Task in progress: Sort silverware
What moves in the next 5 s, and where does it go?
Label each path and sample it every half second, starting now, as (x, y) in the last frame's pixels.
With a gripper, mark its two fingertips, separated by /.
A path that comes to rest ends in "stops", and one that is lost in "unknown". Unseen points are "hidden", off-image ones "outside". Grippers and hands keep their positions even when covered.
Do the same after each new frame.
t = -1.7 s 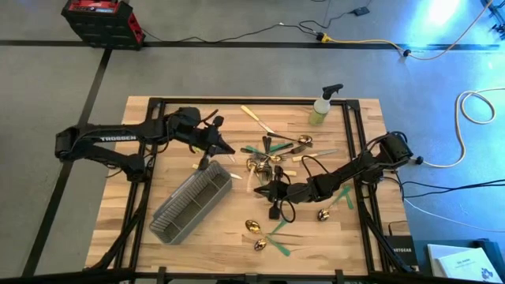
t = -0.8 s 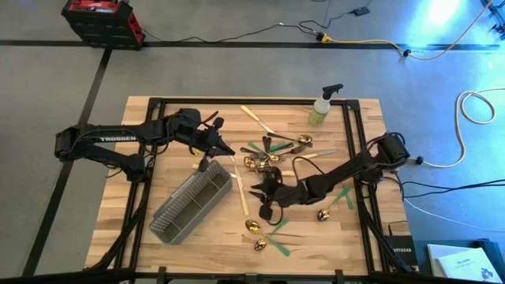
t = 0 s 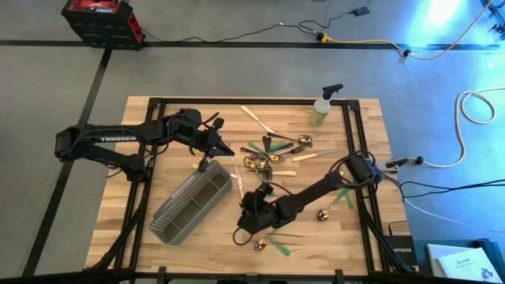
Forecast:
robot's right gripper: (240, 203)/(246, 194) (244, 200)/(247, 195) (246, 198)/(247, 198) (255, 194)/(255, 194) (256, 196)/(256, 196) (253, 201)/(257, 193) (247, 204)/(256, 191) (254, 204)/(261, 192) (249, 195)/(257, 184) (246, 196)/(253, 186) (250, 199)/(255, 191)

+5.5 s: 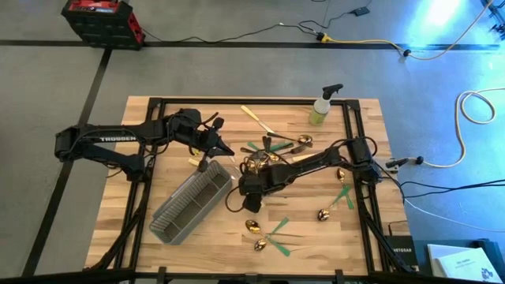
cream-handled knife: (249, 188) (249, 188) (250, 190) (250, 192) (251, 189) (256, 179) (260, 170) (258, 176) (239, 190) (223, 187) (216, 166)
robot's left gripper: (234, 154)/(234, 154) (234, 154)/(234, 154) (234, 154)/(234, 154) (234, 154)/(234, 154) (234, 154)/(234, 154) (234, 154)/(234, 154) (232, 153)/(232, 153) (230, 158)/(230, 158) (216, 154)/(216, 154) (205, 151)/(205, 151) (203, 152)/(203, 152)
robot's right gripper: (251, 196)/(256, 187) (249, 196)/(253, 190) (255, 198)/(258, 192) (257, 195)/(257, 194) (260, 192)/(261, 190) (261, 185)/(262, 183) (270, 179)/(271, 177) (265, 182)/(266, 181) (249, 195)/(249, 193) (218, 186)/(218, 184) (217, 171)/(218, 170)

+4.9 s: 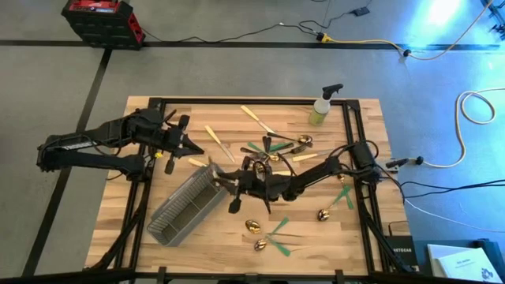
cream-handled knife: (215, 174) (219, 163) (217, 162) (214, 162) (212, 163) (212, 165) (213, 168) (215, 173) stops
robot's right gripper: (215, 175)/(215, 173) (219, 169)/(220, 167) (219, 171)/(221, 169) (216, 173)/(218, 170) (216, 174)/(218, 172) (215, 175)/(217, 172) (215, 177)/(217, 173) (213, 177)/(219, 170) (217, 182)/(222, 172) (250, 186)/(255, 177) (273, 201)/(274, 192)

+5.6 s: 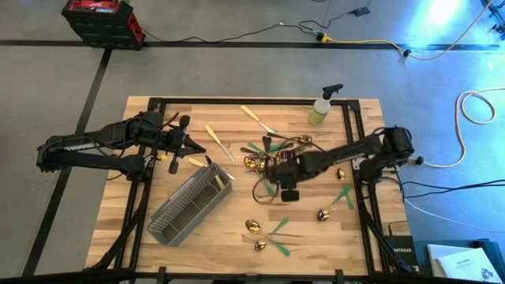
cream-handled knife: (273, 173) (273, 173) (273, 173) (273, 171) (275, 168) (276, 167) (265, 172) (254, 176) (241, 176) (226, 171) (211, 166)
robot's right gripper: (281, 181)/(281, 175) (279, 177)/(279, 171) (282, 178)/(282, 172) (284, 175)/(284, 173) (294, 171)/(294, 169) (310, 176)/(310, 174) (309, 184)/(310, 182) (266, 189)/(266, 186) (240, 180)/(240, 178) (224, 173)/(224, 171) (215, 175)/(216, 173)

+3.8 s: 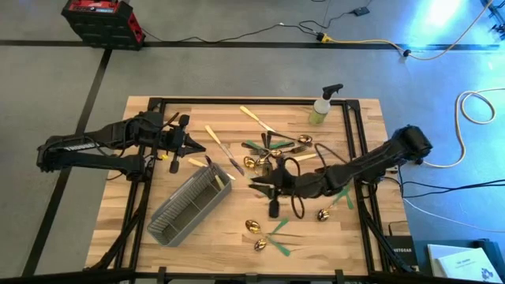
cream-handled knife: (247, 178) (232, 173) (217, 168) (212, 166) (215, 169) stops
robot's right gripper: (249, 184)/(249, 182) (230, 173)/(231, 172) (218, 172)/(219, 171) (216, 175)/(216, 173) (215, 176)/(217, 172) (215, 177)/(218, 171) (226, 174)/(230, 167) (284, 177)/(285, 170) (297, 165)/(296, 159) stops

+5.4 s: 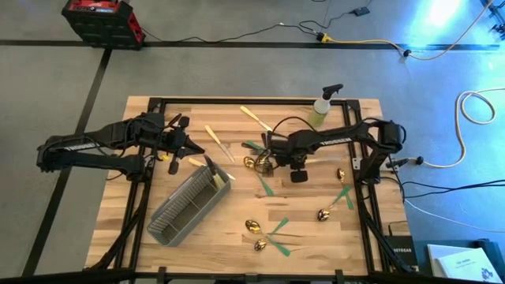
cream-handled knife: (309, 158) (281, 157) (255, 165) (253, 170) (261, 167) (263, 165) (264, 162) stops
robot's left gripper: (204, 152)/(204, 152) (204, 152)/(204, 152) (204, 152)/(204, 152) (204, 152)/(204, 152) (206, 148)/(206, 148) (223, 145)/(223, 145) (232, 152)/(231, 160) (247, 152)/(247, 168) (252, 145)/(257, 160) (262, 144)/(268, 160) (262, 142)/(268, 157)
robot's right gripper: (294, 165)/(294, 163) (262, 166)/(263, 164) (239, 167)/(240, 164) (238, 173)/(239, 171) (254, 163)/(256, 160) (256, 160)/(258, 157) (259, 154)/(261, 152) stops

